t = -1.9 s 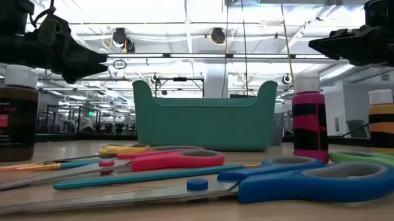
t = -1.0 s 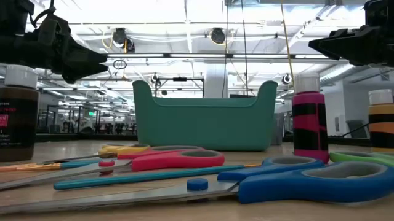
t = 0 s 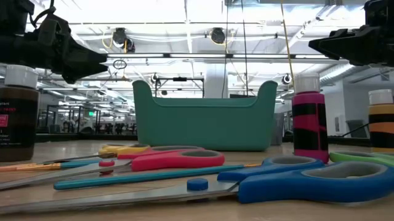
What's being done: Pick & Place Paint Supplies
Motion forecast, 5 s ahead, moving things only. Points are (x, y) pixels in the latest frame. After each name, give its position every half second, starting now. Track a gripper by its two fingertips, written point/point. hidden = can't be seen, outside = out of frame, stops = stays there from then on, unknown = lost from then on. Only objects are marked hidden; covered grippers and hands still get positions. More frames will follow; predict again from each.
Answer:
robot's left gripper: (108, 67)/(107, 59) (108, 67)/(107, 59) (108, 67)/(107, 59) (108, 67)/(107, 59) (107, 42)/(106, 29) (108, 44)/(106, 29) (112, 33)/(106, 14) (103, 42)/(95, 23) (109, 95)/(112, 87) (103, 132)/(112, 133) (91, 105)/(95, 100)

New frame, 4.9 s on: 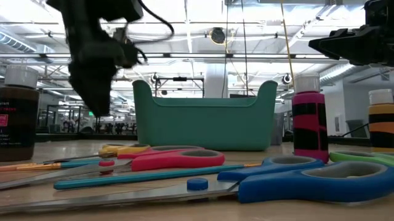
robot's left gripper: (98, 116)/(104, 114) (10, 71)/outside outside outside outside outside outside outside outside outside (11, 84)/(2, 80)

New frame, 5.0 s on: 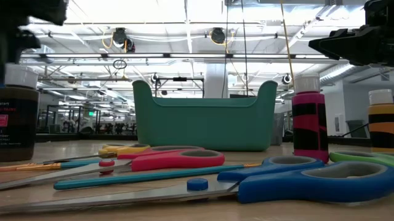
blue paint bottle: (2, 98) (111, 35) (140, 63) (158, 93) hidden hidden hidden hidden hidden hidden hidden
robot's left gripper: (11, 84)/(2, 80) (107, 25)/(109, 21) (150, 40)/(153, 37) (156, 87)/(159, 85) (154, 101)/(158, 100) (151, 113)/(155, 112) (150, 114)/(156, 114) (150, 91)/(158, 89) (155, 40)/(157, 30) (134, 1)/outside (111, 13)/outside

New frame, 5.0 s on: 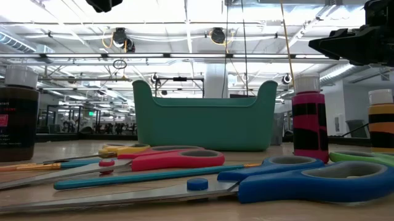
robot's left gripper: (111, 13)/outside (147, 4)/outside (154, 7)/outside (155, 35)/(155, 25) (154, 44)/(156, 34) (158, 51)/(161, 41) (157, 53)/(160, 43) (156, 56)/(158, 47) stops
robot's right gripper: (322, 56)/(313, 55) (322, 56)/(313, 55) (322, 56)/(313, 55) (322, 56)/(312, 55) outside outside outside (336, 27)/(323, 41) (386, 84)/(373, 92) outside/(388, 107) (392, 127)/(379, 135)

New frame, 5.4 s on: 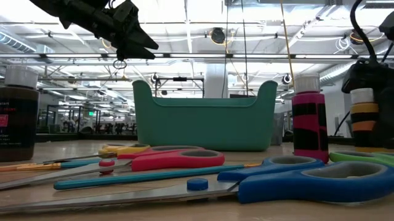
yellow paint bottle with black stripes: (365, 123) (343, 82) (287, 47) (237, 21) (213, 27) (207, 23) (198, 7) (199, 9) (198, 11) (197, 26) (198, 42)
robot's left gripper: (156, 56)/(158, 47) (158, 51)/(161, 40) (180, 24)/(179, 7) (216, 16)/outside (217, 28)/(217, 11) (217, 25)/(217, 18) (204, 5)/outside (204, 7)/outside (204, 9)/(203, 2) (200, 13)/outside (195, 25)/(196, 5)
robot's right gripper: (371, 125)/(360, 134) (344, 95)/(339, 102) (281, 10)/(279, 18) (234, 33)/(234, 39) (210, 46)/(211, 49) (207, 39)/(208, 46) (245, 38)/(246, 46) (223, 31)/(225, 40) (201, 21)/(204, 31) (202, 40)/(203, 44) (205, 54)/(207, 57)

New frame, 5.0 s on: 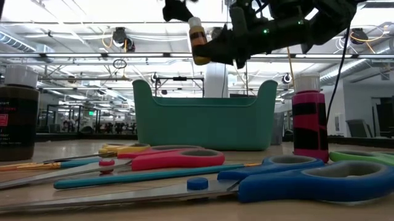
yellow paint bottle with black stripes: (198, 42) (198, 41) (197, 35) (193, 40) (194, 77) (196, 106) hidden hidden hidden hidden hidden
robot's left gripper: (195, 25)/(196, 5) (196, 35)/(197, 21) (197, 32)/(198, 26) (187, 30)/(189, 26) (194, 78)/(196, 76) (195, 97)/(198, 96) (197, 104)/(200, 104) (198, 107)/(201, 106) (195, 112)/(199, 112) (194, 109)/(203, 110) (184, 67)/(192, 64)
robot's right gripper: (205, 54)/(207, 57) (205, 53)/(206, 55) (205, 52)/(207, 56) (229, 42)/(233, 47) (257, 28)/(257, 36) (268, 25)/(267, 34) stops

